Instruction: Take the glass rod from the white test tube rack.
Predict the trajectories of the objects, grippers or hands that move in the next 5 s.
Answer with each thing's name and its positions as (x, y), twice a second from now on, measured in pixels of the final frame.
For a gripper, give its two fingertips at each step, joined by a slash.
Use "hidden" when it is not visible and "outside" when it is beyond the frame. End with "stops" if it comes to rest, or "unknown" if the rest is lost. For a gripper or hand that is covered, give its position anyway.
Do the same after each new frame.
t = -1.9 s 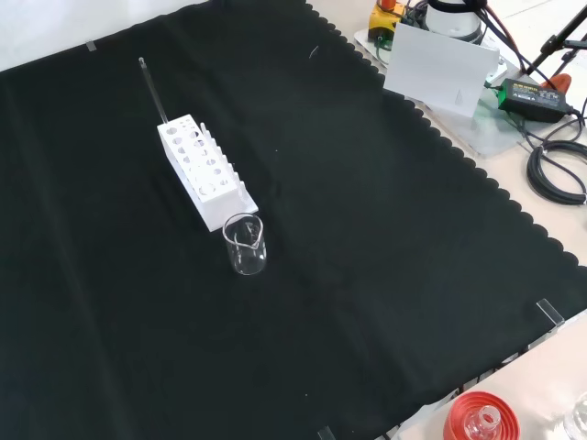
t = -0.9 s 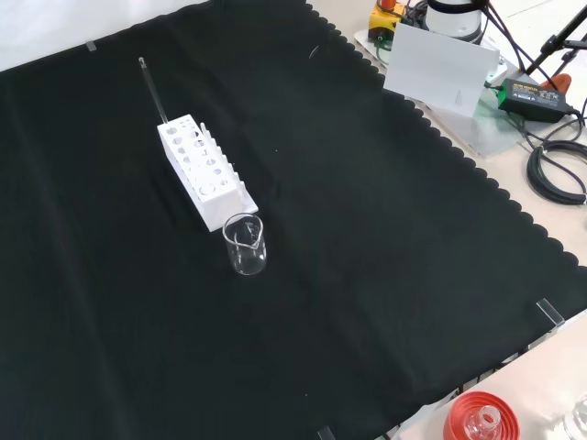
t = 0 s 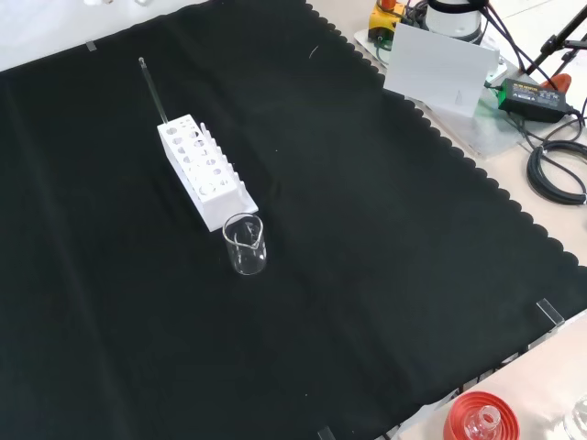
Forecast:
robot gripper: (97, 3)/(140, 3) (106, 17)/(143, 16) (110, 35)/(145, 32) (115, 52)/(148, 47) (119, 66)/(152, 60) (123, 78)/(155, 70) (125, 83)/(155, 76) (127, 85)/(155, 78) (132, 82)/(156, 74) (137, 80)/(154, 72) (138, 76)/(150, 69)

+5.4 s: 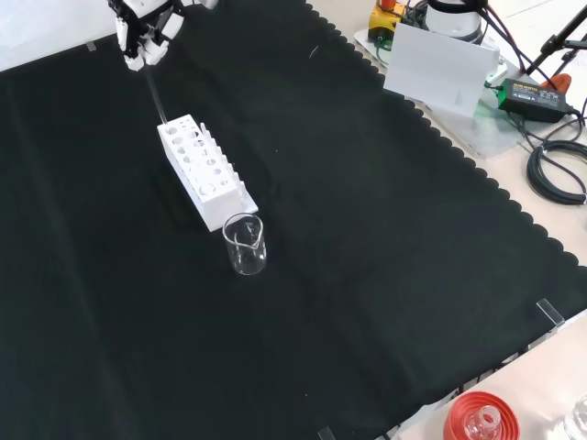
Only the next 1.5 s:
glass rod: (158, 101) (157, 84) (155, 67) (162, 57)
robot gripper: (138, 67)/(150, 61) (138, 49)/(153, 43) (141, 25)/(158, 20) (150, 11)/(166, 5)

